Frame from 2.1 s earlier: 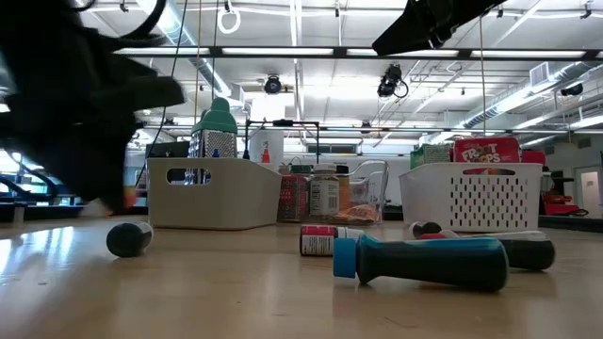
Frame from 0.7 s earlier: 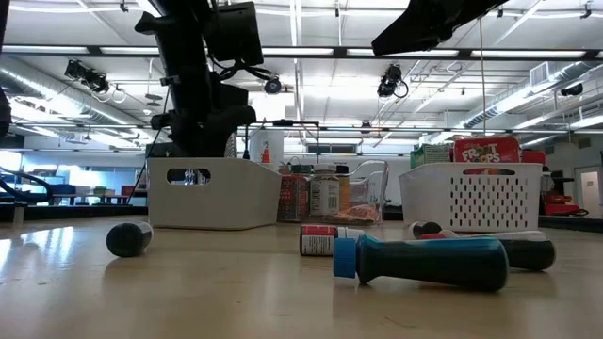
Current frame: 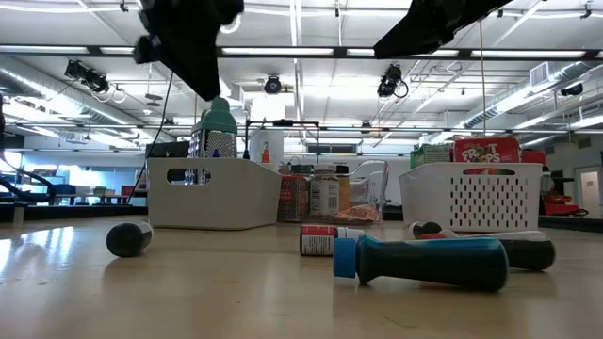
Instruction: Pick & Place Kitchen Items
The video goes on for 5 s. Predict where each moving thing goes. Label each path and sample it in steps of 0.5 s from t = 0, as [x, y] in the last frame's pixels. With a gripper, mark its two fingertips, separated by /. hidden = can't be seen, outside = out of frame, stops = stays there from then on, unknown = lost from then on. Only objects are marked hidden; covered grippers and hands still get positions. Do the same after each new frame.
dark bottle with white label: [130, 238] [126, 238] [121, 238] [117, 238] [157, 190] [197, 143] hidden hidden hidden hidden hidden
robot's left gripper: [212, 100]/[217, 96] [171, 93]/[193, 74] [108, 198]/[149, 190] [101, 250]/[134, 248] [123, 251]/[134, 253] [208, 179]/[217, 179] [223, 142]/[231, 144] [217, 189]/[227, 193] [220, 172]/[231, 177] [218, 100]/[228, 99] outside

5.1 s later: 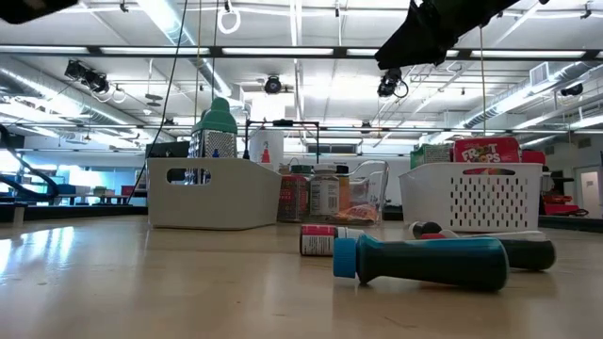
robot's left gripper: outside outside outside outside outside [194, 188]/[198, 189] [249, 114]/[256, 115] [223, 172]/[233, 173] [229, 167]/[244, 169] [229, 167]/[243, 169] [237, 158]/[250, 161]
robot's right gripper: [375, 59]/[378, 67] [375, 53]/[378, 66] [375, 117]/[375, 126] [367, 118]/[365, 124] [351, 98]/[351, 107] [351, 97]/[350, 105] [346, 90]/[346, 99] [340, 80]/[341, 90] [335, 69]/[336, 81] stops

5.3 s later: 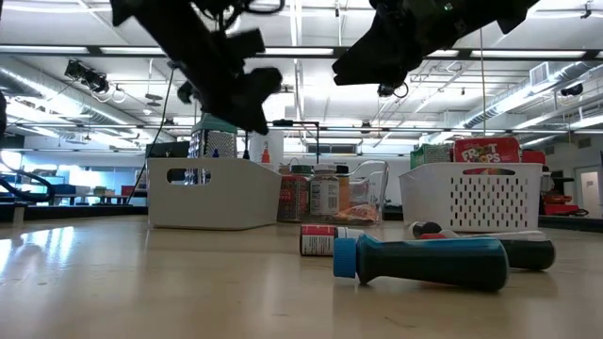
small dark bottle with white cap: [426, 230] [426, 230] [426, 230] [426, 230] [426, 230] [426, 230] [429, 230] [443, 230] [459, 231] [460, 232] [423, 217]
robot's left gripper: [252, 130]/[266, 133] [242, 33]/[254, 27] [244, 39]/[254, 34] [246, 42]/[255, 34] [246, 44]/[255, 35] [245, 46]/[254, 37] stops
robot's right gripper: [335, 69]/[336, 81] [329, 58]/[331, 71] [348, 89]/[348, 99] [376, 126]/[363, 136] [429, 175]/[402, 181] [439, 238]/[410, 231] [428, 244]/[411, 238] [419, 242]/[417, 240] [416, 216]/[407, 213] [483, 238]/[455, 227] [473, 245]/[464, 242]

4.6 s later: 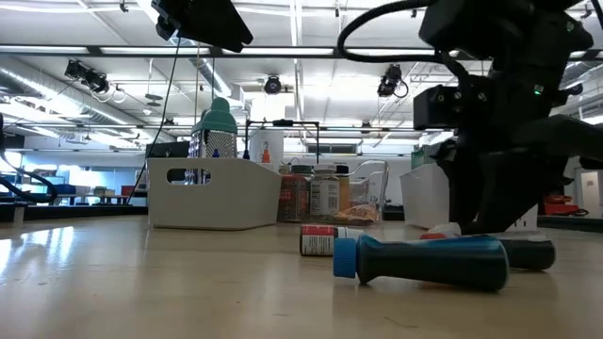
small dark bottle with white cap: [460, 232] [414, 213] [350, 171] [315, 145] [312, 140] [311, 137] [244, 104] [208, 143] hidden hidden hidden
robot's left gripper: [243, 49]/[251, 40] [244, 50]/[253, 39] [274, 113]/[283, 111] [313, 130]/[317, 129] [313, 130]/[316, 130] [311, 130]/[313, 131] [245, 97]/[249, 100] [203, 141]/[209, 144] [204, 154]/[210, 156] [223, 183]/[229, 187] [224, 175]/[235, 181]
robot's right gripper: [484, 245]/[458, 235] [464, 241]/[456, 239] [345, 172]/[343, 173] [326, 158]/[324, 159] [315, 139]/[313, 142] [314, 142]/[313, 145] [333, 172]/[332, 169] [327, 163]/[327, 164] [327, 157]/[324, 162] [334, 130]/[317, 143] [340, 107]/[316, 124]

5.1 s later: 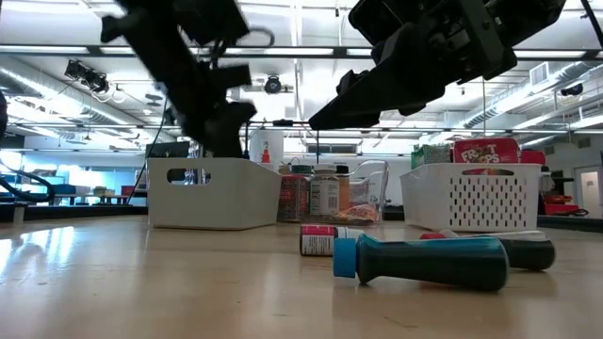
small bottle with red and white label: [336, 241] [336, 241] [336, 241] [331, 239] [325, 237] [282, 189] [239, 141] hidden hidden hidden hidden
robot's left gripper: [231, 161]/[242, 165] [247, 80]/[256, 78] [247, 73]/[257, 72] [253, 64]/[264, 63] [253, 57]/[263, 56] outside outside outside outside stops
robot's right gripper: [340, 107]/[316, 124] [362, 89]/[329, 115] [368, 94]/[338, 121] [360, 245]/[337, 238] [327, 251]/[323, 249] [249, 132]/[252, 136] [229, 142]/[235, 145] [230, 154]/[241, 157] [277, 117]/[274, 126] [424, 119]/[394, 140] [513, 215]/[464, 224]

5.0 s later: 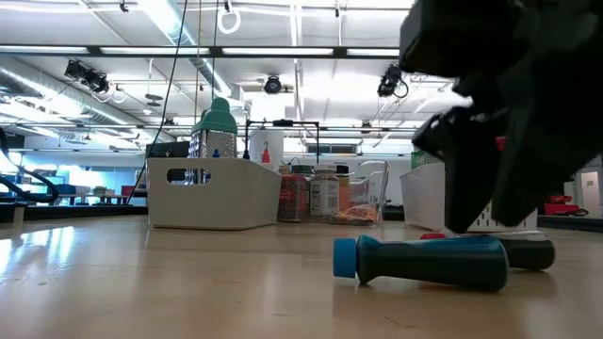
dark bottle with red cap: [490, 250] [483, 249] [419, 217] [275, 111] [235, 129] hidden hidden hidden hidden hidden hidden
robot's left gripper: outside outside outside outside outside outside outside outside outside outside [369, 214]/[362, 201]
robot's right gripper: [513, 215]/[464, 224] [470, 262]/[431, 261] [393, 252]/[382, 250] [258, 76]/[263, 82] [214, 141]/[221, 143] [218, 168]/[231, 171] [213, 106]/[227, 111] [256, 61]/[261, 69] [373, 7]/[358, 30] [455, 54]/[436, 63] [441, 45]/[430, 52]

